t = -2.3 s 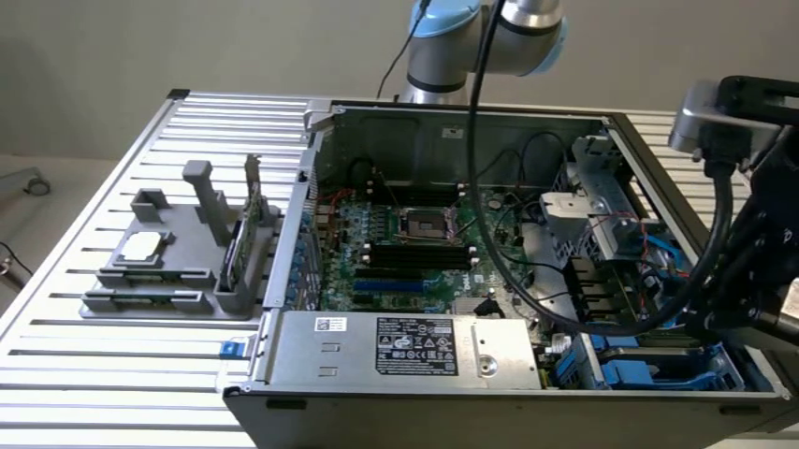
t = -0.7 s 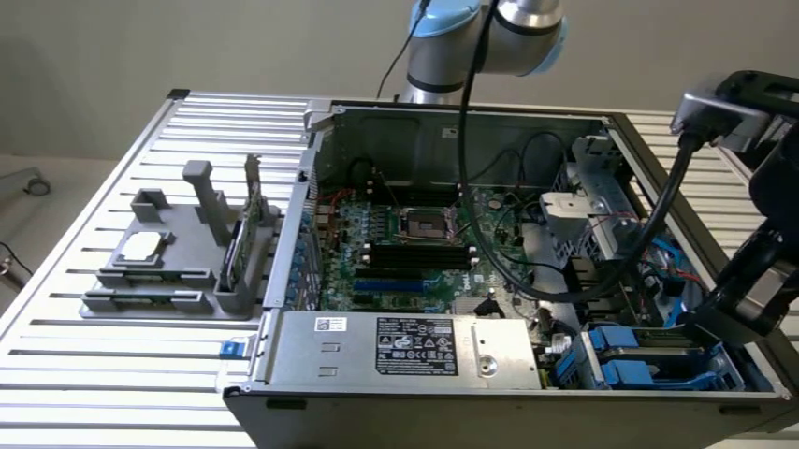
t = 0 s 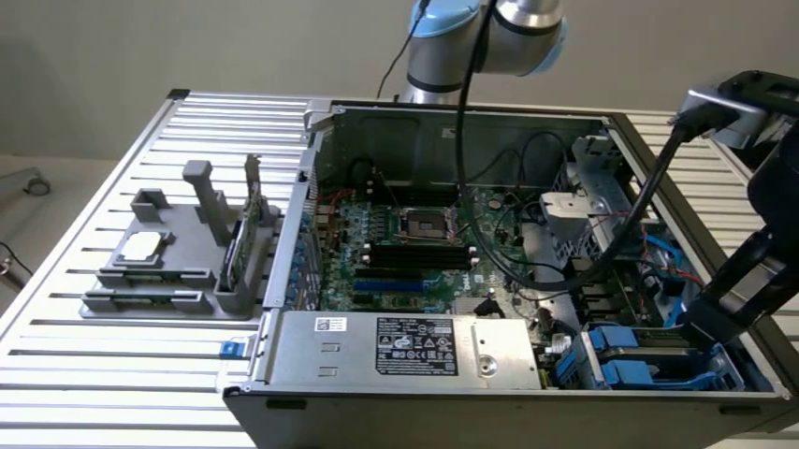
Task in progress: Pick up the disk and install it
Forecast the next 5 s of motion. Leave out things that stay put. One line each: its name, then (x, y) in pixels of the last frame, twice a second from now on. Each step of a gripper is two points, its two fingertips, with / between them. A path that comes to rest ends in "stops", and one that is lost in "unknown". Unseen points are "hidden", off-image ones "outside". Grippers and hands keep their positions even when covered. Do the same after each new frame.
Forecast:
gripper: (704, 329)/(688, 345) (705, 333)/(686, 346) (705, 336)/(684, 347) (706, 339)/(682, 348) (706, 342)/(680, 349) (705, 345)/(678, 349) (704, 348)/(676, 350) (701, 353)/(672, 352) (696, 356)/(666, 352) (691, 354)/(661, 349) (686, 351)/(656, 345)

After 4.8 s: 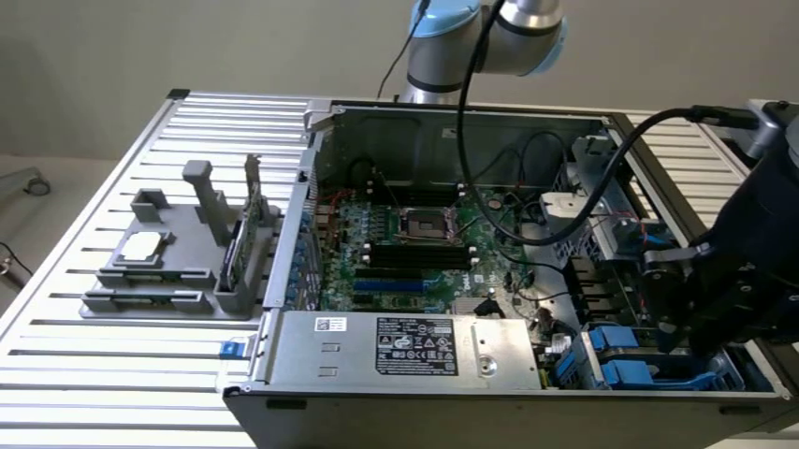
gripper: (688, 353)/(658, 346) (684, 350)/(654, 342) (680, 348)/(651, 338) (677, 345)/(648, 334) (675, 344)/(647, 331) (677, 344)/(649, 330) (683, 344)/(655, 330) (688, 343)/(661, 329) (692, 343)/(665, 328) (696, 343)/(669, 328) (700, 342)/(672, 327)

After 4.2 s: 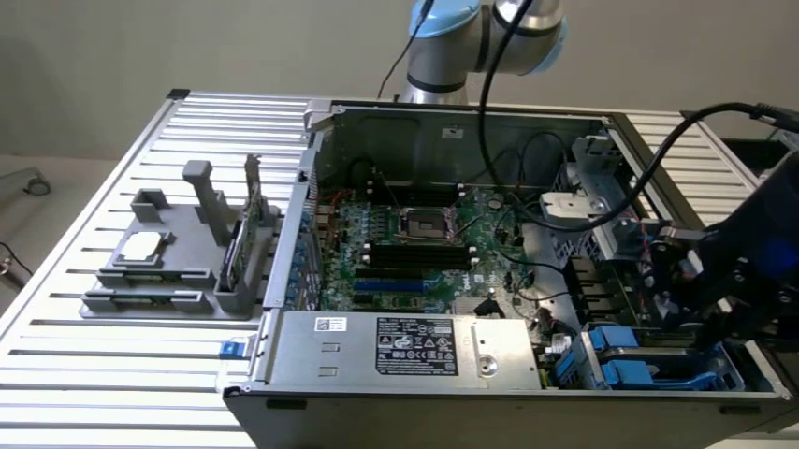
gripper: (694, 343)/(666, 328) (698, 343)/(670, 327) (701, 342)/(674, 326) (704, 342)/(677, 326) (707, 342)/(680, 325) (709, 342)/(682, 325) (709, 341)/(682, 323) (706, 338)/(680, 320) (704, 334)/(679, 316) (706, 329)/(683, 313) (706, 323)/(691, 312)

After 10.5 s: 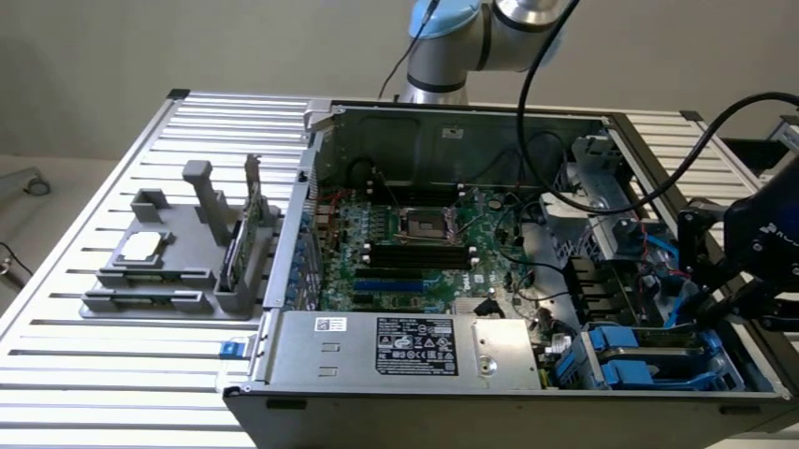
blue and red cable bundle: (674, 279) (674, 279) (674, 279) (674, 279) (671, 278) (667, 275) (660, 273) (656, 272) (654, 271) stops
gripper: (694, 325)/(680, 314) (694, 326)/(680, 316) (691, 330)/(677, 319) (689, 329)/(676, 318) (683, 323)/(677, 318) (682, 318)/(676, 313) (674, 314)/(668, 308) (670, 312)/(664, 306) (667, 312)/(661, 306) (663, 310)/(657, 305) (658, 309)/(652, 304)

